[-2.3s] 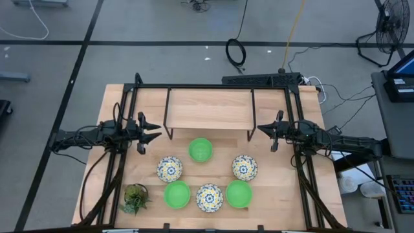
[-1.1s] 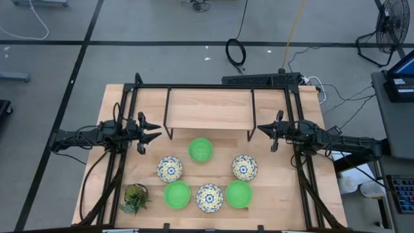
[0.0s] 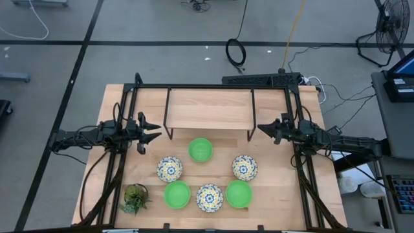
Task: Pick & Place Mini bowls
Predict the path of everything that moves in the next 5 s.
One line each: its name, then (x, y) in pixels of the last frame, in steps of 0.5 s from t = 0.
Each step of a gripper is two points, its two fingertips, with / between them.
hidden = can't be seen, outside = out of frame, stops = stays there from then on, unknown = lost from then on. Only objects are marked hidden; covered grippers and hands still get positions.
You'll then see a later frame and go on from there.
patterned yellow bowl: (245, 168) (245, 168) (245, 168) (245, 168) (245, 168) (245, 168) (245, 168) (245, 172) (245, 176) (241, 168) (227, 154)
green bowl: (239, 194) (239, 194) (239, 194) (239, 194) (239, 194) (239, 194) (239, 194) (238, 198) (238, 204) stops
robot's right gripper: (257, 128)/(257, 128) (268, 132)/(268, 132) (264, 144)/(264, 144) (262, 138)/(261, 137) (246, 148)/(248, 138) (253, 163)/(257, 155) (250, 164)/(256, 159) (252, 167)/(254, 164) (252, 166)/(253, 166) (247, 157)/(248, 157) (230, 147)/(230, 147)

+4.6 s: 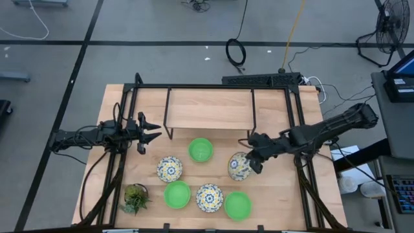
patterned yellow bowl: (240, 166) (223, 151) (219, 102) (226, 91) (235, 101) (238, 107) stops
robot's right gripper: (244, 157)/(244, 157) (230, 136)/(230, 136) (228, 80)/(228, 80) (241, 90)/(241, 90) (243, 97)/(243, 97) (247, 104)/(247, 104) (247, 102)/(250, 101) (247, 97)/(251, 94) (258, 93)/(261, 90) (257, 126)/(256, 120) (263, 177)/(257, 171)

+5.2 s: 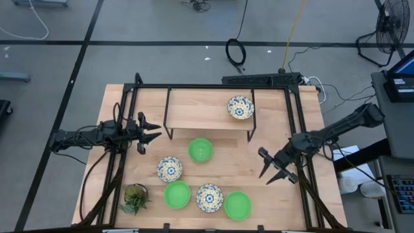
robot's left gripper: (162, 128)/(162, 134) (162, 128)/(162, 134) (162, 129)/(162, 135) (163, 145)/(160, 152) (162, 167)/(164, 172) (161, 168)/(164, 171) (157, 166)/(161, 170) (154, 164)/(159, 167) (153, 170)/(159, 172) (152, 163)/(157, 164) (156, 165)/(161, 167)

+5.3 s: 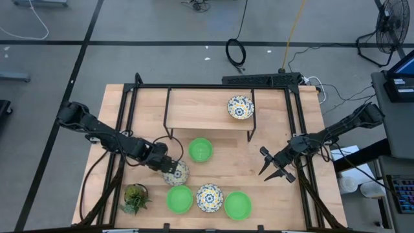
patterned yellow bowl: (176, 173) (175, 172) (175, 172) (175, 172) (177, 172) (184, 169) (206, 158) (219, 148) (219, 139) (218, 129) (218, 124)
robot's left gripper: (164, 168)/(169, 169) (163, 165)/(168, 167) (163, 165)/(168, 168) (165, 165)/(167, 166) (167, 164)/(168, 164) (179, 159)/(179, 159) (200, 172)/(200, 173) (212, 127)/(212, 128) (209, 123)/(209, 123) stops
robot's right gripper: (265, 181)/(260, 176) (265, 181)/(260, 176) (265, 181)/(260, 176) (265, 181)/(260, 176) (265, 181)/(260, 176) (263, 179)/(259, 174) (263, 179)/(259, 174) (252, 162)/(250, 156) (230, 143)/(233, 134) (223, 136)/(231, 124) (222, 127)/(228, 119)

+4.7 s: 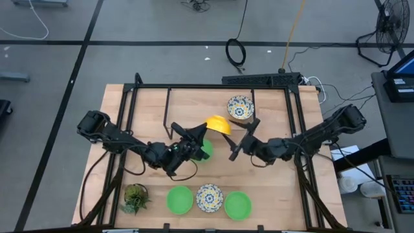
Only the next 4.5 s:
patterned yellow bowl: (218, 126) (219, 122) (222, 120) (225, 123) (230, 109) (234, 95) (228, 73) (228, 60) (235, 54) (238, 72)
robot's left gripper: (208, 124)/(208, 124) (207, 121)/(207, 121) (210, 125)/(212, 128) (214, 134)/(217, 139) (212, 147)/(213, 152) (202, 142)/(202, 148) (203, 133)/(203, 138) (202, 132)/(203, 137) (203, 126)/(204, 131) (203, 126)/(203, 131)
robot's right gripper: (221, 131)/(229, 120) (224, 124)/(227, 120) (230, 116)/(230, 116) (231, 118)/(231, 118) (235, 114)/(235, 114) (239, 88)/(239, 88) (234, 56)/(234, 56) (235, 56)/(235, 56) (240, 39)/(240, 39) (243, 66)/(243, 66)

